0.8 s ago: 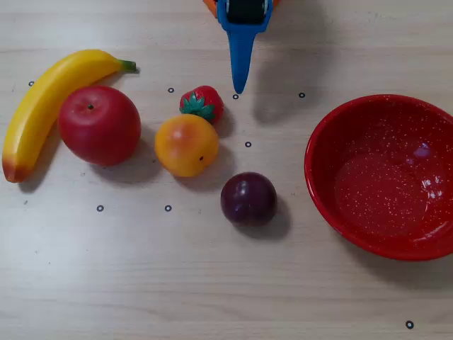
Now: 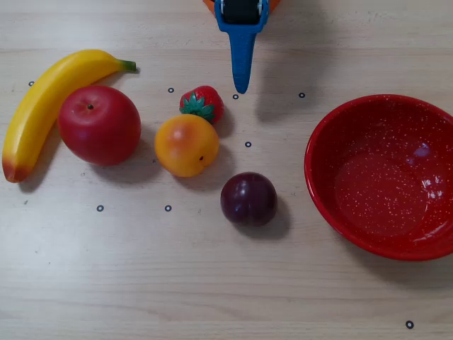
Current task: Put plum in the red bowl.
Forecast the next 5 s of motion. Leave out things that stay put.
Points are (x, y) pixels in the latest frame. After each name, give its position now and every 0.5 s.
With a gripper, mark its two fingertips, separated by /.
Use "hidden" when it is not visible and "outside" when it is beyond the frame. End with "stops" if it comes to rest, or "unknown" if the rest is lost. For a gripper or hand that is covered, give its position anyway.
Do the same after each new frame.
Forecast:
blue robot gripper: (241, 92)/(241, 88) (239, 59)/(240, 56) (238, 40)/(239, 36) (241, 103)/(242, 85) (245, 180)/(245, 136) (247, 230)/(247, 162) (247, 257)/(247, 174) (252, 263)/(250, 175) (255, 269)/(252, 178) (253, 268)/(252, 178) (251, 265)/(251, 178)

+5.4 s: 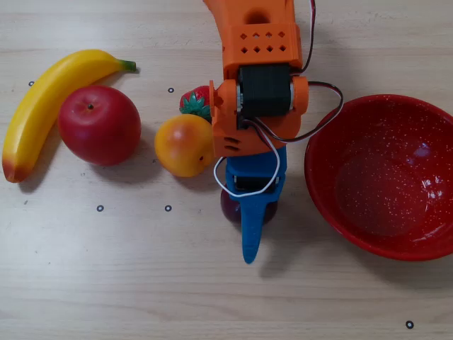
dark purple plum: (248, 200) (248, 197) (248, 191) (264, 150) (315, 105) (379, 121) (397, 156) (403, 196) (392, 216) (380, 214) (398, 219)
blue robot gripper: (249, 263)/(251, 178) (249, 246)/(251, 177) (248, 232)/(251, 172) (267, 193)/(263, 134) (328, 150)/(305, 93) (408, 161)/(361, 113) (386, 143)/(350, 110) (339, 119)/(322, 102) (295, 99)/(291, 92) (265, 92)/(265, 87) (254, 93)/(254, 88)

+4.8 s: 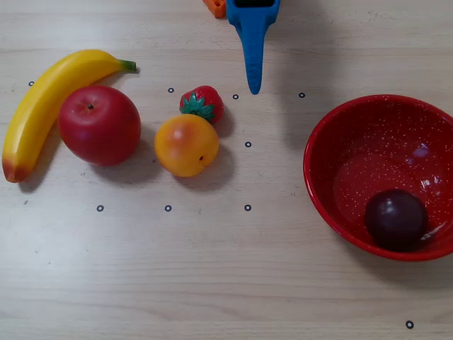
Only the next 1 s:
dark purple plum: (396, 219) (402, 220) (372, 212)

